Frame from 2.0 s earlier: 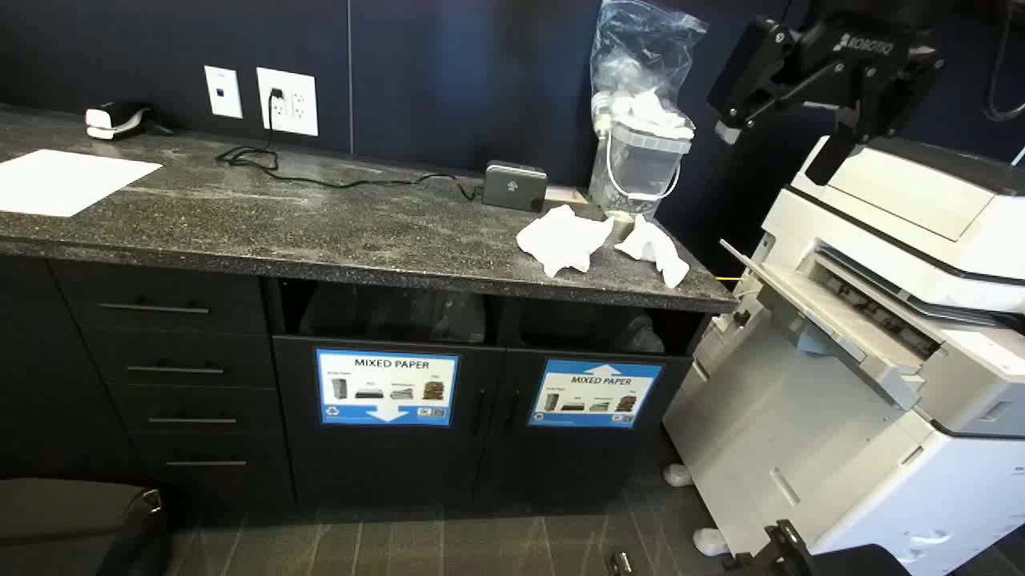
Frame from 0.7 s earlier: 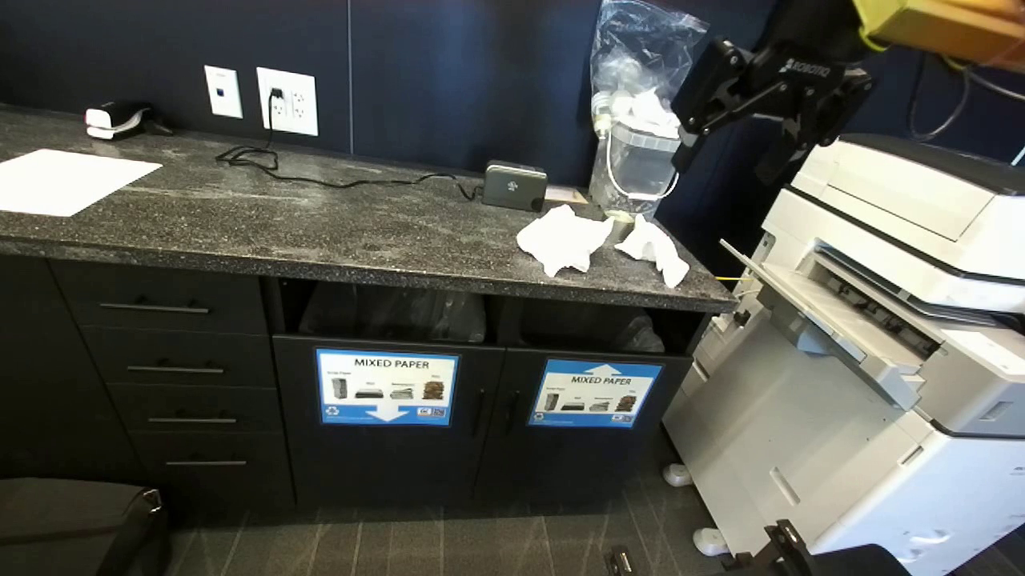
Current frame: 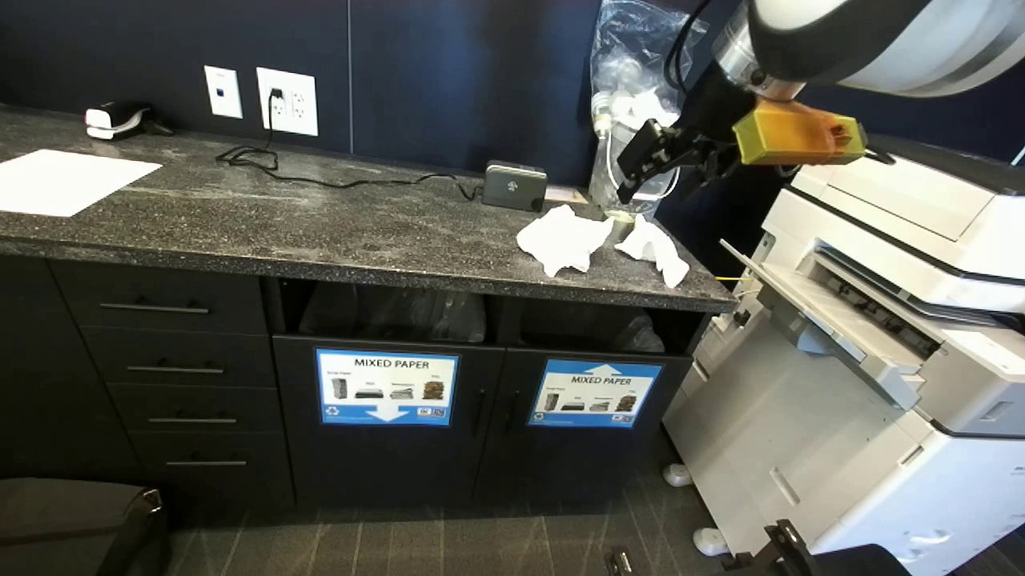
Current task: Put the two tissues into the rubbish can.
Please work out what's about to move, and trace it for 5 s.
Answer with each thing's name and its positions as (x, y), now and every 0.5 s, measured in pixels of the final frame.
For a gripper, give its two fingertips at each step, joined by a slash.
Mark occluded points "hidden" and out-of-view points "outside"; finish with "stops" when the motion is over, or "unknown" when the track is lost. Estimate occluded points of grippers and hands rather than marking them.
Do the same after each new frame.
gripper: (678, 194)/(625, 197) (673, 207)/(628, 215) (695, 192)/(653, 205) (683, 226)/(643, 236) (680, 214)/(642, 225) (681, 227)/(645, 238) (682, 234)/(646, 246) (684, 241)/(649, 252) (674, 252)/(657, 257) (666, 257)/(662, 258) (678, 268)/(673, 269)

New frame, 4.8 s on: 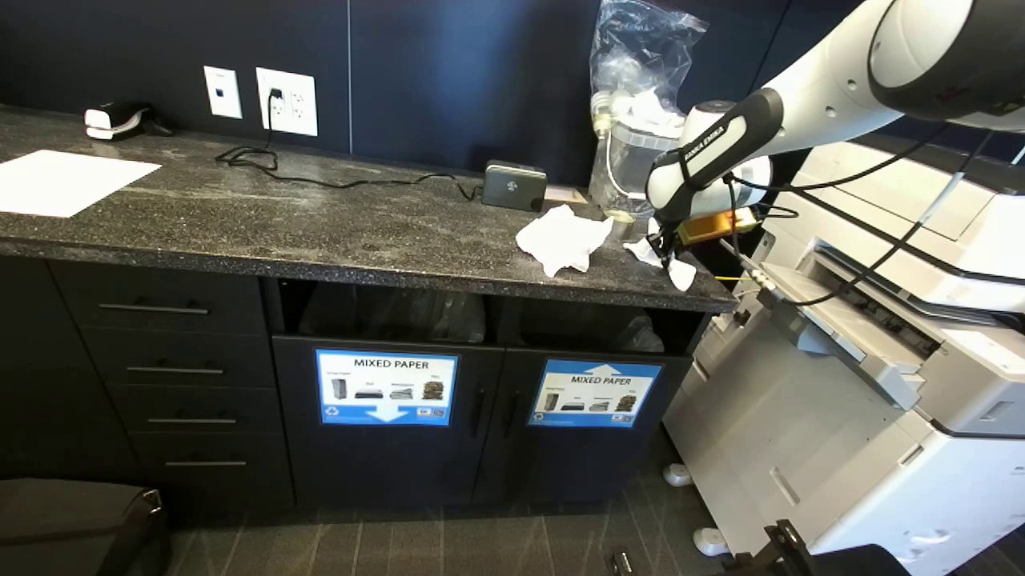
small crumpled white tissue: (661, 254) (683, 269) (704, 283) (724, 301) (722, 339) (697, 356) (666, 352) (640, 348) (627, 352) (620, 358) (614, 365)
gripper: (672, 264)/(667, 265) (687, 273)/(682, 275) (709, 285)/(704, 286) (741, 311)/(735, 310) (741, 351)/(735, 351) (715, 377)/(709, 377) (676, 365)/(670, 366) (651, 364)/(646, 364) (629, 367)/(623, 367) (623, 380)/(617, 380) (621, 387)/(615, 387)

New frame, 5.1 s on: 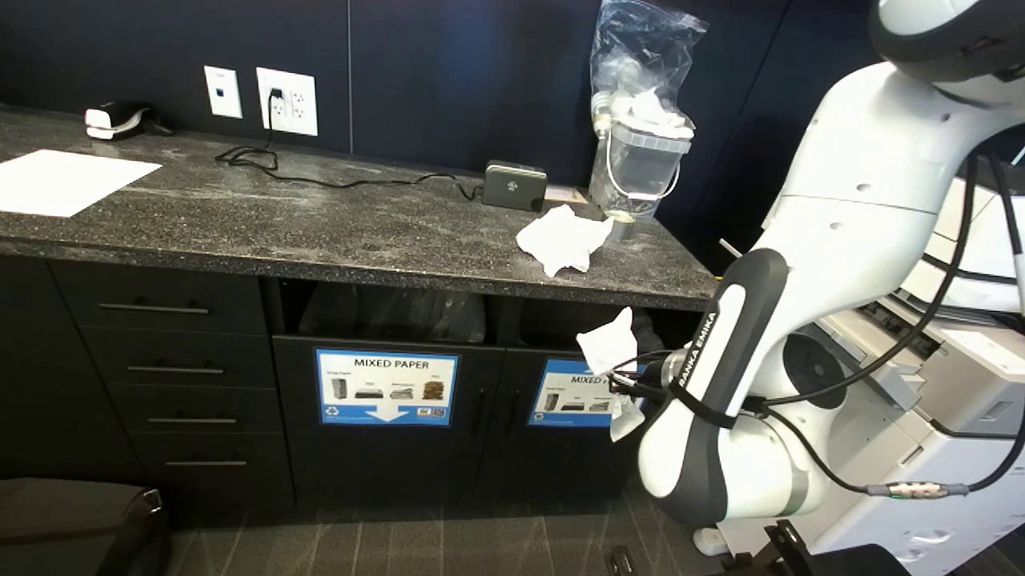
small crumpled white tissue: (612, 366) (597, 358) (590, 348) (588, 337) (579, 330) (572, 325) (570, 323) hidden hidden hidden hidden
gripper: (618, 388)/(612, 388) (600, 379)/(594, 379) (592, 365)/(587, 364) (590, 350)/(585, 349) (576, 343)/(572, 341) (570, 330)/(567, 329) (568, 327)/(566, 326) (577, 308)/(574, 307) (579, 312)/(575, 310) (581, 330)/(558, 322) (585, 340)/(549, 332)

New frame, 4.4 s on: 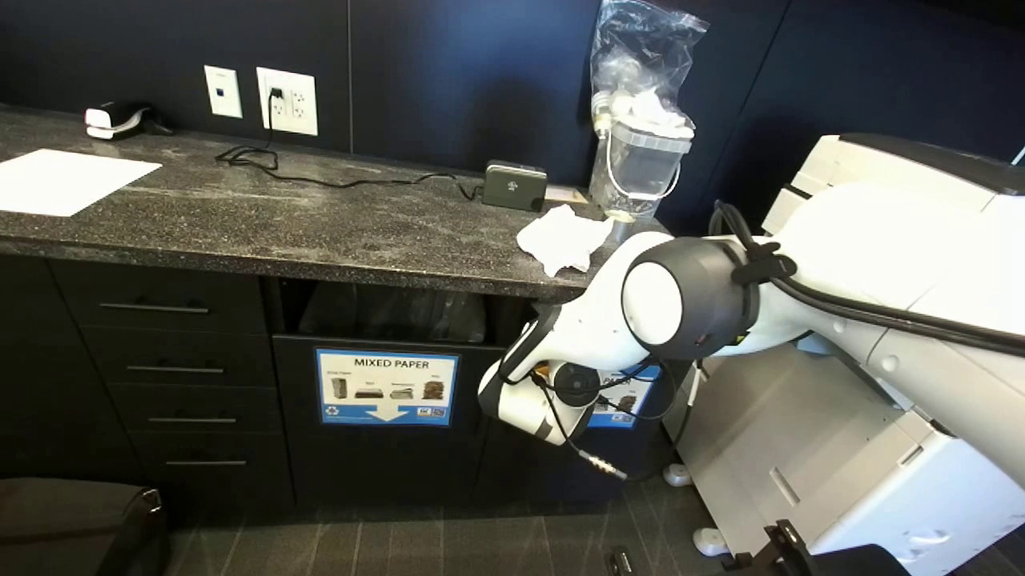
gripper: (580, 327)/(561, 320) (586, 340)/(550, 331) (584, 333)/(548, 327) (590, 318)/(553, 315) (605, 323)/(567, 324) (613, 328)/(575, 335) (607, 284)/(567, 296) (595, 242)/(552, 253) (587, 240)/(542, 243) (588, 233)/(545, 234) (589, 247)/(548, 251)

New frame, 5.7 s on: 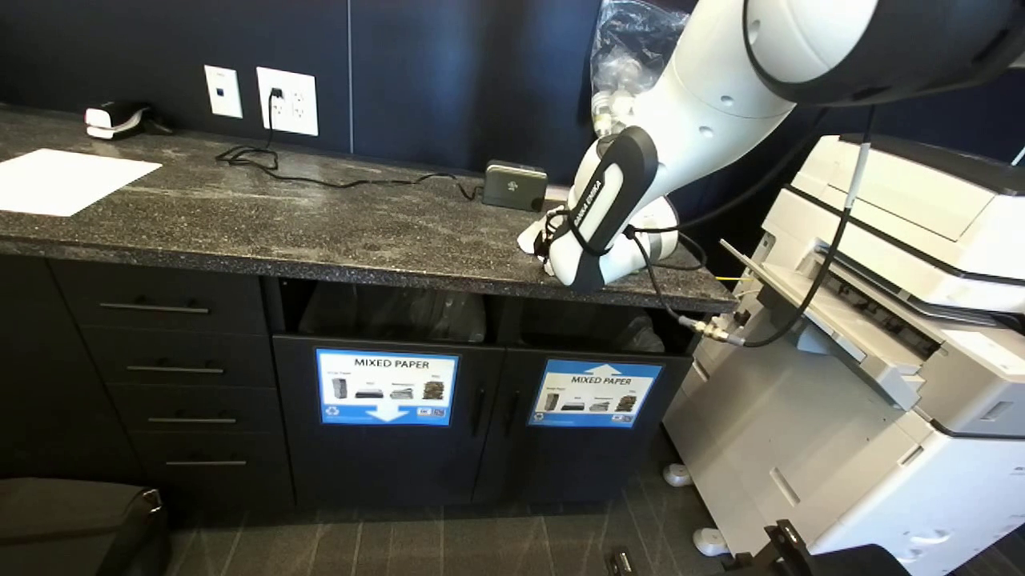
large crumpled white tissue: (562, 240) (558, 241) (561, 244) (565, 247) (583, 266) (616, 302) (653, 342) (671, 370) (653, 379) (631, 370) (621, 362)
gripper: (587, 258)/(546, 259) (578, 257)/(553, 257) (570, 257)/(566, 257) (576, 260)/(572, 260) (595, 276)/(592, 277) (632, 319)/(628, 320) (672, 365)/(668, 365) (690, 396)/(686, 396) (663, 402)/(659, 401) (630, 389)/(626, 388) (625, 380)/(621, 378)

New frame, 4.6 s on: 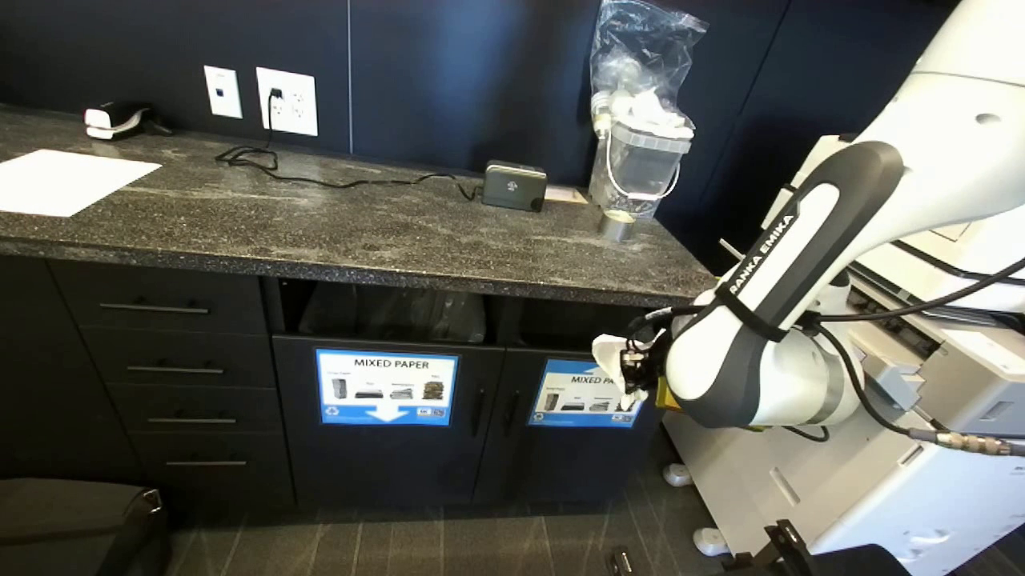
large crumpled white tissue: (626, 368) (619, 360) (611, 353) (596, 345) (587, 329) (578, 326) (568, 320) (562, 318) (561, 317) hidden hidden
gripper: (629, 389)/(625, 388) (622, 378)/(618, 377) (601, 376)/(598, 375) (582, 366)/(581, 365) (576, 345)/(575, 345) (570, 344)/(569, 344) (563, 331)/(562, 331) (559, 332)/(558, 332) (564, 332)/(555, 329) (577, 335)/(548, 328) (583, 336)/(548, 330)

